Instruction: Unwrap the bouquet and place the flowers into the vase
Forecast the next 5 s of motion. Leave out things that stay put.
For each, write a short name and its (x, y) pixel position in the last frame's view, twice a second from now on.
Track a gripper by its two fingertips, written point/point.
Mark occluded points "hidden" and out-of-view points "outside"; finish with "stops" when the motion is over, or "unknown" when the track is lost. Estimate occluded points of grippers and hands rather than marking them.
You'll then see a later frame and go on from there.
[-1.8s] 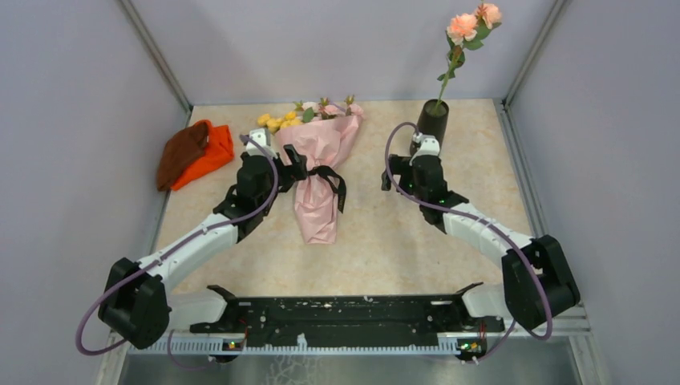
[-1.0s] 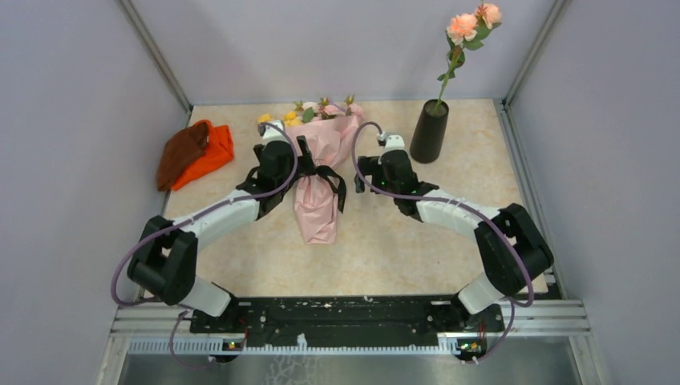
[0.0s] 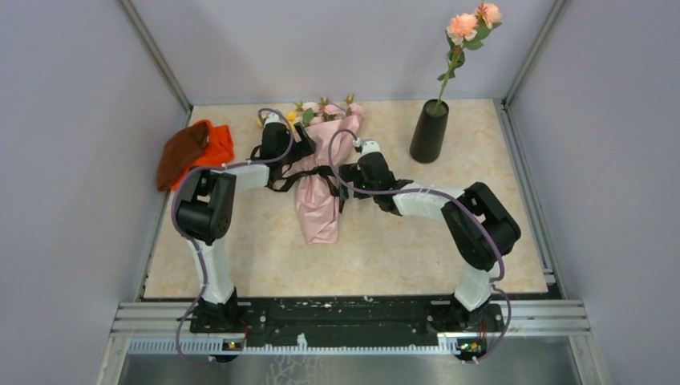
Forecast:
black ribbon: (317, 177) (316, 173) (316, 173) (317, 173) (317, 173) (316, 173) (315, 171) (324, 173) (339, 170) (356, 168) (359, 173)
robot's right gripper: (339, 189)/(365, 184) (343, 190)/(369, 185) (343, 187)/(366, 181) (346, 173)/(371, 168) (352, 195)/(368, 191) (342, 195)/(355, 191) (335, 184)/(346, 180) (355, 184)/(356, 184) (393, 166)/(393, 166) (450, 167)/(450, 167) (473, 171)/(474, 171)

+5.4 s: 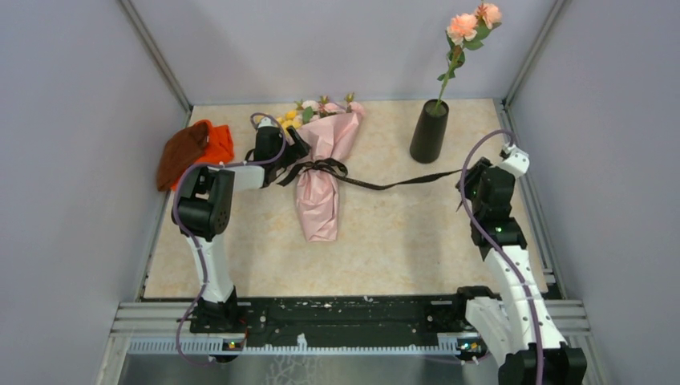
black ribbon: (358, 179) (358, 181) (359, 182) (360, 185) (357, 185) (353, 184) (349, 183) (344, 182) (340, 180) stops
robot's left gripper: (289, 157)/(308, 146) (281, 153)/(303, 147) (300, 167)/(320, 172) (304, 163)/(304, 163) (293, 151)/(293, 151) (254, 111)/(254, 111) (228, 144)/(258, 133) (269, 133)/(296, 128) (283, 139)/(305, 134) (282, 145)/(303, 138) (282, 147)/(303, 140)
robot's right gripper: (466, 172)/(476, 177) (438, 172)/(454, 178) (431, 173)/(446, 178) (430, 172)/(445, 178) (424, 174)/(439, 178) (404, 185)/(418, 188) (363, 178)/(378, 177) (334, 163)/(346, 160) (314, 161)/(325, 156) (305, 172)/(314, 167) (314, 174)/(315, 174)

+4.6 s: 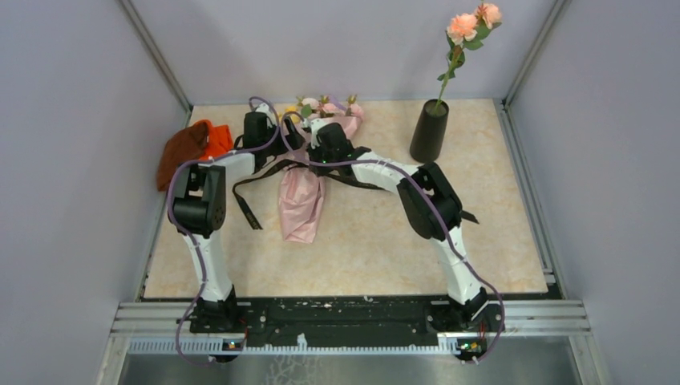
pink-wrapped flower bouquet: (308, 160) (310, 162) (314, 167) (316, 169) stops
robot's left gripper: (282, 146)/(303, 139) (282, 147)/(303, 140) (283, 143)/(304, 137) (295, 134)/(316, 129) (305, 146)/(325, 142) (307, 150)/(327, 145) stops
robot's right gripper: (309, 170)/(310, 169) (316, 171)/(317, 171) (318, 168)/(319, 167) (319, 173)/(320, 172) (318, 174)/(321, 173) (321, 181)/(324, 180) (326, 183)/(326, 182) (336, 181)/(337, 180) (338, 173)/(342, 171) (330, 184)/(335, 182) (336, 186)/(337, 186)

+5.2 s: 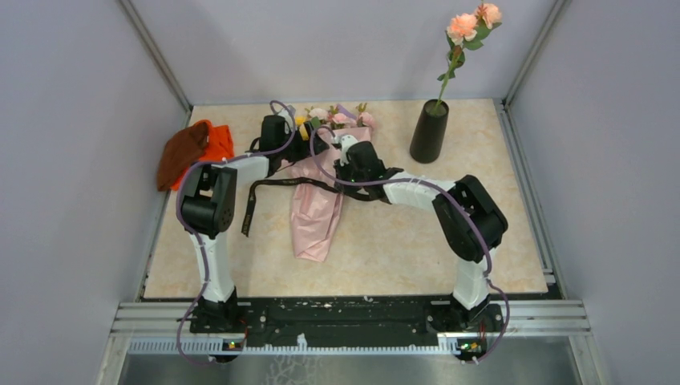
black ribbon: (334, 188) (334, 190) (334, 192) (335, 194) (335, 194) (337, 193) (350, 193) (360, 181) (384, 162) (387, 182) (383, 194)
robot's right gripper: (335, 186)/(336, 185) (346, 199)/(348, 198) (337, 193)/(342, 191) (336, 197)/(341, 194) (340, 200)/(342, 199) (347, 196)/(348, 196) (377, 175)/(377, 175) (419, 148)/(420, 148) (465, 89)/(465, 89) (432, 130)/(433, 130) (381, 177)/(393, 176)

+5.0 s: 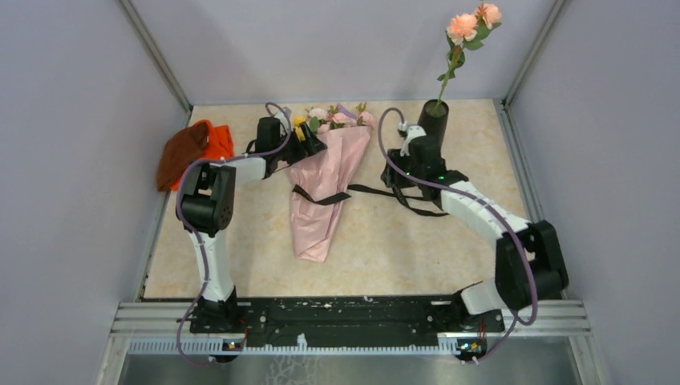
robot's right gripper: (382, 177)/(394, 175) (364, 180)/(375, 176) (365, 186)/(377, 178) (362, 188)/(371, 176) (360, 186)/(366, 171) (358, 189)/(364, 175) (361, 185)/(361, 185) (367, 173)/(367, 172) (363, 185)/(366, 179) (360, 189)/(361, 187) (365, 184)/(366, 183)

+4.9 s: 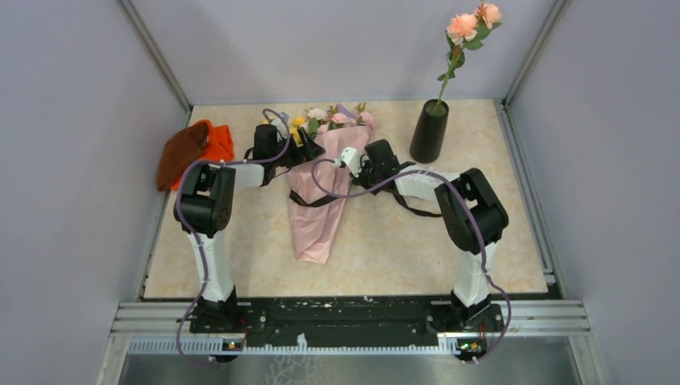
black ribbon: (382, 192) (382, 192) (384, 191) (388, 191) (407, 182) (429, 180) (438, 188) stops
robot's left gripper: (305, 157)/(322, 150) (305, 157)/(322, 151) (305, 157)/(322, 151) (304, 157)/(321, 151) (304, 157)/(321, 151) (303, 158)/(320, 151) (301, 156)/(319, 151) (323, 154)/(351, 158) (309, 159)/(333, 164) (307, 162)/(307, 162) (271, 165)/(274, 165)
robot's right gripper: (364, 185)/(364, 184) (364, 180)/(366, 176) (365, 180)/(366, 179) (369, 178)/(369, 178) (406, 159)/(406, 158) (456, 114)/(457, 114) (446, 139)/(460, 139) (412, 147)/(426, 145) (412, 143)/(425, 142) (407, 145)/(421, 144) (364, 152)/(375, 148)

